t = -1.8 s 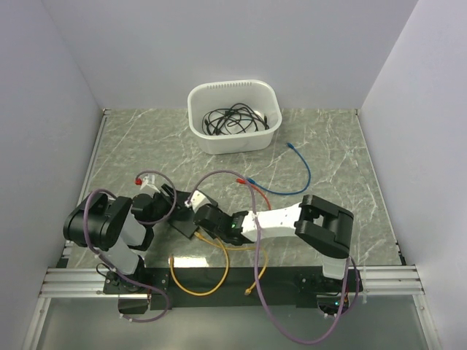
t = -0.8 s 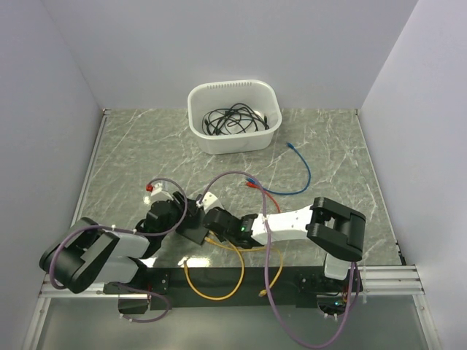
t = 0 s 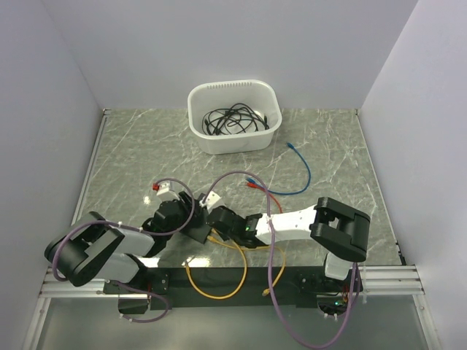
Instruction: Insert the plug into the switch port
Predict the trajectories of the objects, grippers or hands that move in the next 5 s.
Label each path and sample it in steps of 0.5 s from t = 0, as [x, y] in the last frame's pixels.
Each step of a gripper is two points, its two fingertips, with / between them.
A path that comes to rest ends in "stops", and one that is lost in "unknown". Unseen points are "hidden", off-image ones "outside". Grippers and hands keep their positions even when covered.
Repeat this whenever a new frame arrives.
black network switch: [198, 219] [199, 217] [197, 220] [189, 225] [187, 223] [187, 222] [187, 222] [187, 222] [187, 222] [189, 219] [198, 213]
yellow ethernet cable: [220, 272] [223, 268] [216, 273] [201, 283] [199, 280] [199, 277] [199, 277] [199, 277] [199, 277] [200, 275] [202, 270]
yellow ethernet cable: [256, 259] [259, 253] [255, 258] [237, 273] [233, 271] [233, 268] [231, 269] [231, 269] [231, 269] [232, 268] [235, 265]
red ethernet cable: [257, 215] [258, 212] [253, 215] [245, 222] [241, 221] [240, 220] [240, 220] [240, 220] [240, 220] [242, 219] [249, 216]
robot's left gripper: [193, 205]/[202, 202] [193, 203]/[202, 201] [194, 203]/[204, 202] [196, 203]/[206, 201] [206, 203]/[215, 202] [201, 201]/[211, 199] [187, 196]/[201, 191] [172, 225]/[186, 213] [164, 244]/[184, 226] [167, 239]/[185, 222] [177, 227]/[193, 213]
robot's right gripper: [219, 225]/[221, 223] [219, 222]/[220, 220] [216, 227]/[218, 225] [209, 237]/[210, 235] [201, 229]/[203, 228] [197, 221]/[204, 215] [204, 204]/[219, 197] [198, 195]/[217, 189] [188, 194]/[207, 189] [189, 196]/[208, 191] [200, 200]/[218, 199]

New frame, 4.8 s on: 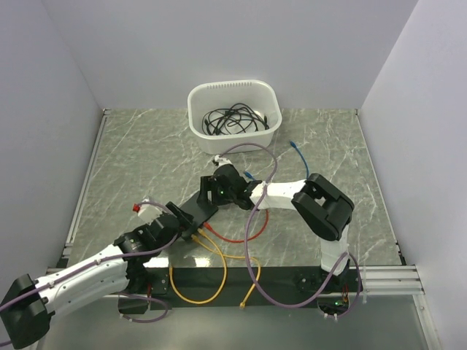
black network switch: [194, 215] [200, 211] stops
blue ethernet cable: [286, 173] [286, 173] [286, 173] [286, 173] [286, 173] [287, 191] [290, 193] [290, 193] [283, 198] [274, 210] [258, 217]
robot's left gripper: [174, 231]/[191, 216] [180, 223]/[196, 210] [176, 224]/[192, 210] [174, 223]/[189, 210] [173, 224]/[189, 211] [173, 224]/[189, 211] [174, 225]/[190, 212] [176, 224]/[193, 213] [174, 213]/[189, 202] [175, 203]/[188, 197] [191, 198]/[201, 202]
robot's right gripper: [198, 202]/[215, 199] [207, 197]/[225, 196] [236, 170]/[255, 171] [246, 178]/[262, 178] [248, 177]/[258, 177] [254, 176]/[256, 176] [259, 176]/[261, 176] [260, 172]/[262, 172] [253, 174]/[255, 174] [238, 197]/[240, 196] [222, 216]/[223, 214]

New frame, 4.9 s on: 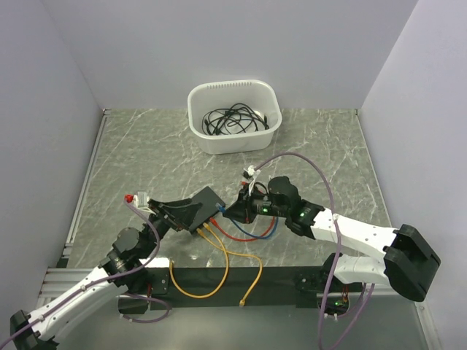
robot's left gripper: [190, 199]/[201, 202] [201, 199]/[206, 206] [206, 201]/[210, 207] [210, 203]/[214, 209] [214, 207]/[215, 211] [213, 206]/[216, 212] [214, 207]/[215, 212] [213, 206]/[216, 213] [213, 207]/[215, 212] stops

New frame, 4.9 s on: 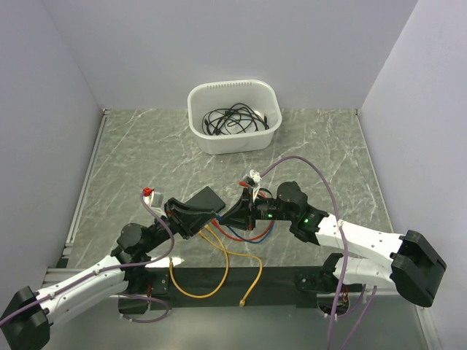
blue ethernet cable: [255, 219] [255, 220] [256, 220] [256, 220] [256, 220] [257, 221] [266, 221] [272, 223] [271, 223] stops
robot's left gripper: [214, 210]/[215, 212] [216, 210]/[216, 210] [214, 210]/[214, 210] [215, 210]/[215, 210] [214, 208]/[214, 209] [206, 201]/[211, 209] [195, 205]/[206, 205] [185, 198]/[196, 195] [191, 194]/[201, 193] [199, 196]/[207, 196] [197, 195]/[207, 195]
robot's right gripper: [219, 220]/[220, 219] [219, 222]/[221, 217] [221, 221]/[223, 212] [220, 220]/[221, 216] [219, 218]/[220, 217] [225, 216]/[225, 214] [232, 217]/[234, 216] [230, 218]/[231, 217] [228, 218]/[229, 217] stops

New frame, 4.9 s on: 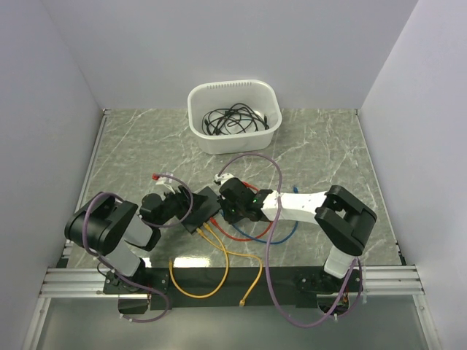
robot's left gripper: [198, 196]/[207, 196] [193, 192]/[204, 191] [194, 192]/[205, 191] [196, 190]/[206, 190] [201, 189]/[211, 190] [204, 189]/[213, 191] stops

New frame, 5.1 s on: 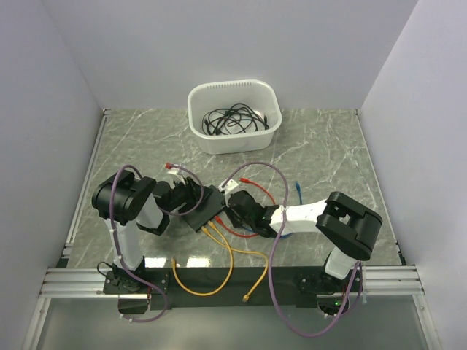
black network switch: [202, 209] [202, 209] [204, 206] [205, 205] [205, 203] [204, 200] [200, 195] [190, 188] stops
yellow ethernet cable: [207, 264] [207, 264] [210, 261] [212, 259] [214, 257] [214, 254] [209, 249] [188, 239] stops
yellow ethernet cable: [242, 261] [242, 261] [244, 258] [246, 256] [247, 253] [248, 248] [242, 242] [223, 233] stops
red ethernet cable: [252, 211] [252, 211] [255, 209] [256, 207] [257, 204] [257, 201] [252, 197] [237, 192] stops
blue ethernet cable: [271, 217] [271, 217] [273, 215] [273, 213] [273, 209] [273, 206] [268, 202] [257, 194] stops
robot's left gripper: [208, 188]/[212, 189] [208, 187]/[212, 188] [209, 185]/[212, 186] [209, 184]/[212, 185] [209, 182]/[211, 182] [208, 179]/[211, 179] [206, 175]/[209, 176] [214, 178]/[214, 178] [211, 183]/[215, 184] [208, 185]/[215, 185] [187, 179]/[200, 176]
robot's right gripper: [227, 215]/[229, 213] [227, 214]/[229, 213] [228, 211]/[230, 210] [228, 208]/[230, 207] [228, 205]/[229, 204] [226, 201]/[228, 200] [223, 200]/[225, 199] [208, 191]/[210, 190] [210, 193]/[212, 192] [208, 196]/[218, 189] [205, 182]/[216, 175]

